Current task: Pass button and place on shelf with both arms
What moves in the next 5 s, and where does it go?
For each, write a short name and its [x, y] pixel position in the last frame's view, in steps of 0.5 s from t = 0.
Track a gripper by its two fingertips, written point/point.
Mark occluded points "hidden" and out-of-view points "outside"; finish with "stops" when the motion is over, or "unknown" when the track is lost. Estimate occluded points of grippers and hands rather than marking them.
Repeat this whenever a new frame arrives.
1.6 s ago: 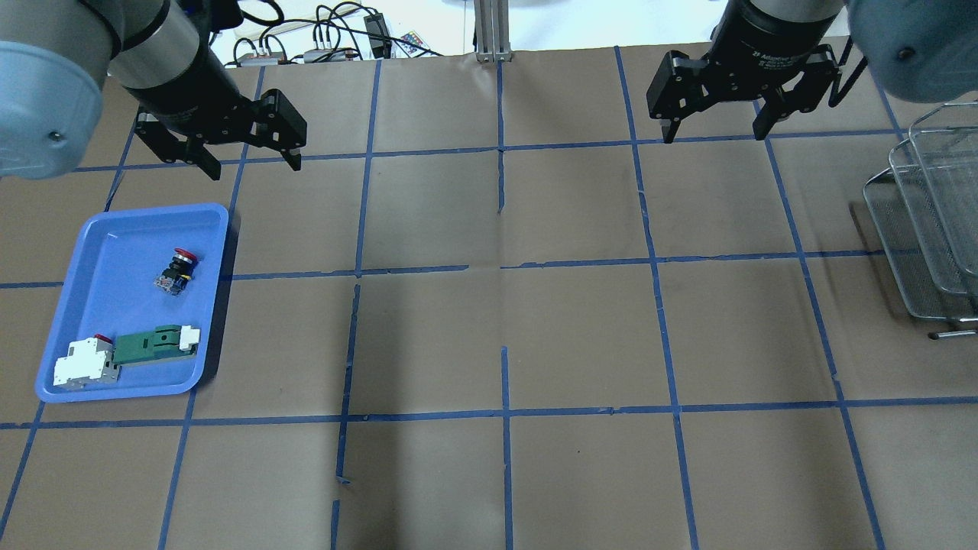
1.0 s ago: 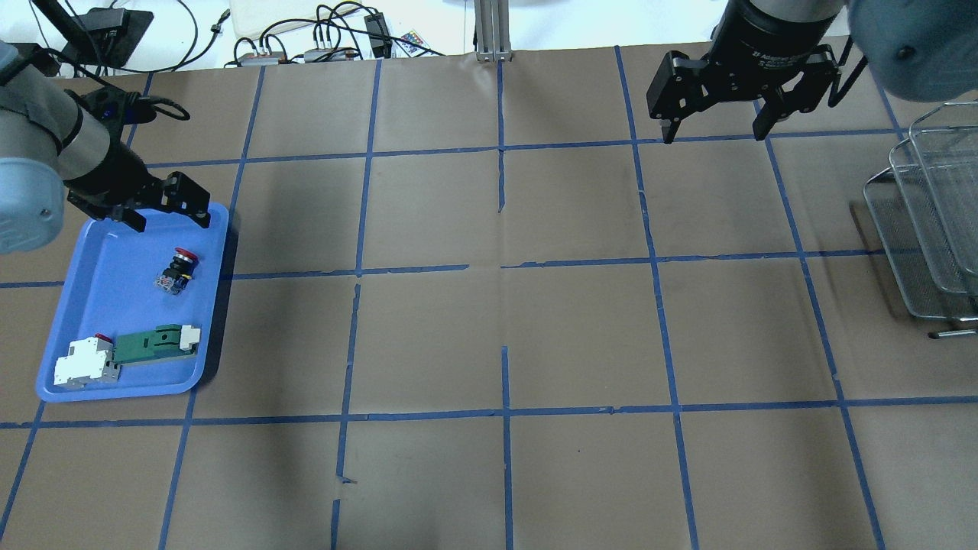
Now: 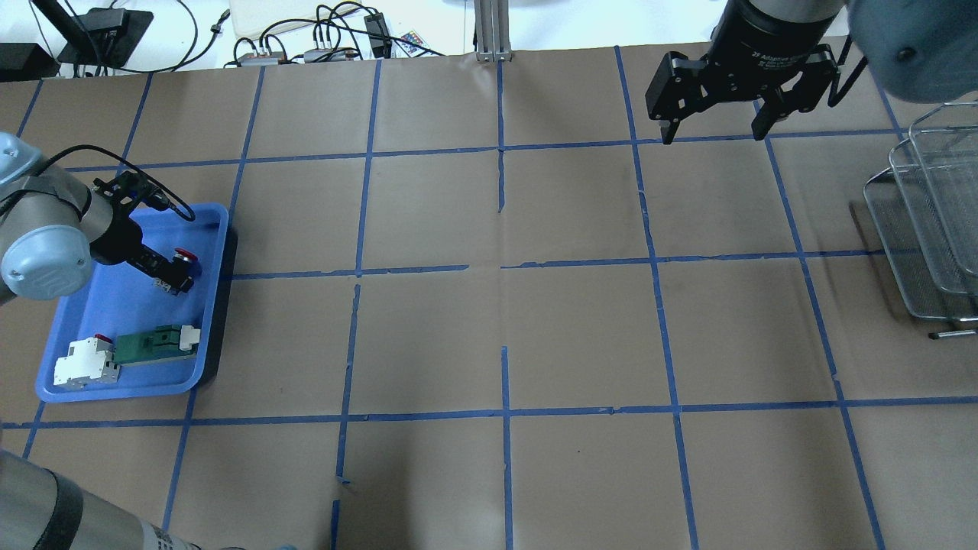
red-capped push button: [177, 270] [179, 269] [181, 257] [249, 198] [361, 162] [469, 157] [530, 149] [593, 132] [604, 127] [615, 124] [622, 129]
robot's left gripper: [148, 264]/[185, 285] [161, 280]/[192, 297] [168, 270]/[183, 281] [220, 203]/[228, 219] [347, 166]/[349, 187] [470, 161]/[469, 185] [555, 148]/[553, 175] [579, 140]/[577, 169] [592, 136]/[590, 166] [604, 129]/[601, 161] [622, 134]/[619, 168]
robot's right gripper: [669, 138]/[753, 134] [669, 139]/[753, 135] [669, 140]/[753, 136] [669, 141]/[753, 136] [676, 159]/[755, 143] [701, 173]/[759, 138] [710, 167]/[731, 114] [705, 162]/[702, 88] [669, 162]/[665, 85] [651, 155]/[650, 78] [649, 153]/[648, 76]

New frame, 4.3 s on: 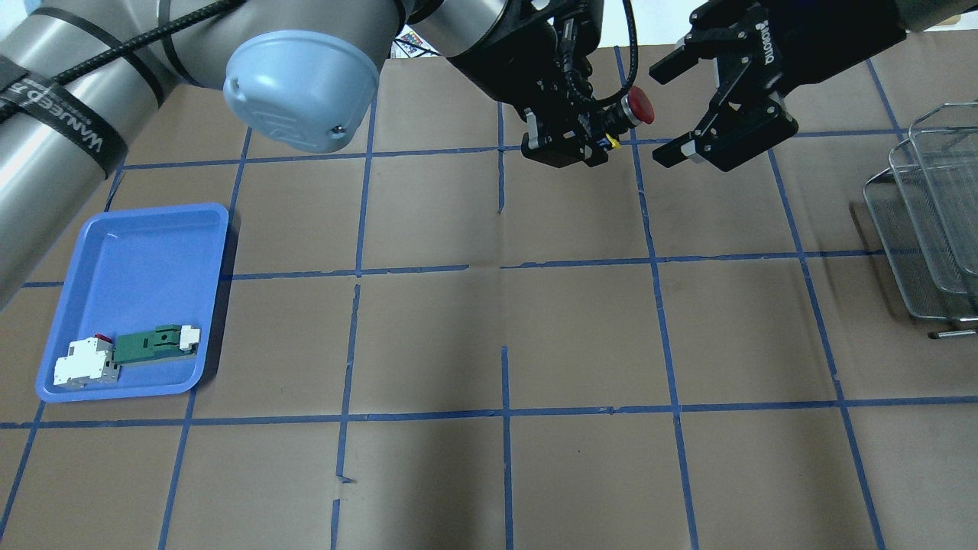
red-capped push button: [613, 122] [620, 127] [626, 132] [632, 136] [634, 136] [638, 138] [710, 148] [833, 145] hidden hidden hidden
robot's left gripper: [601, 130]/[599, 161] [616, 134]/[614, 167] [626, 134]/[623, 168] [622, 144]/[619, 178] [631, 141]/[628, 178] [631, 108]/[625, 184] [548, 75]/[556, 141] [414, 77]/[441, 127] [313, 95]/[358, 136] [255, 130]/[312, 154] [206, 157]/[273, 177]
robot's right gripper: [654, 159]/[652, 82] [649, 153]/[648, 75] [649, 153]/[648, 77] [641, 138]/[641, 100] [641, 138]/[641, 102] [643, 137]/[643, 102] [706, 150]/[705, 117] [876, 140]/[872, 110] outside outside outside

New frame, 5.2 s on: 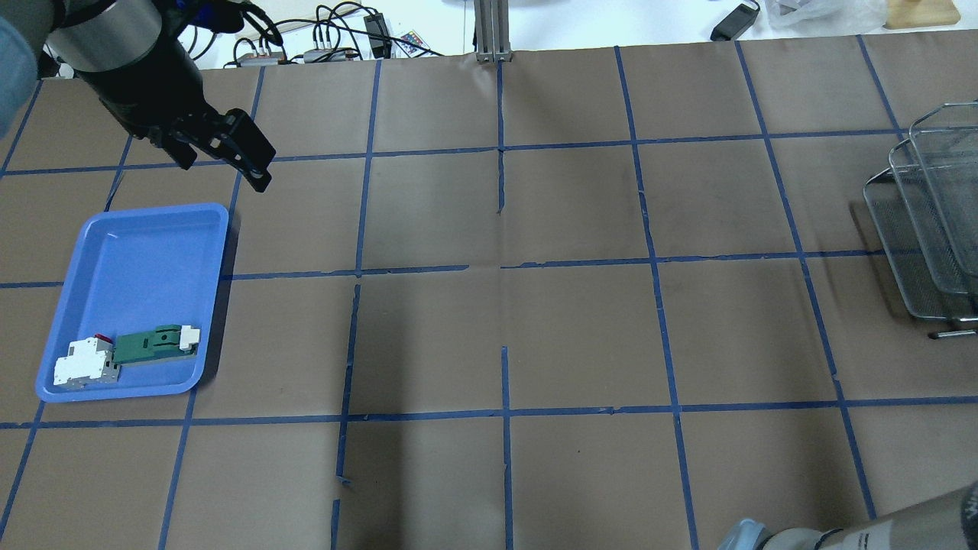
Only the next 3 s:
robot's left gripper: [188, 168]/[258, 187] [184, 178]/[262, 181] [209, 178]/[287, 169] [222, 168]/[298, 159] stops
robot's right gripper: outside outside [943, 208]/[958, 152] [762, 201]/[814, 148] [671, 151]/[745, 126] [667, 150]/[749, 135] [685, 172]/[769, 154]

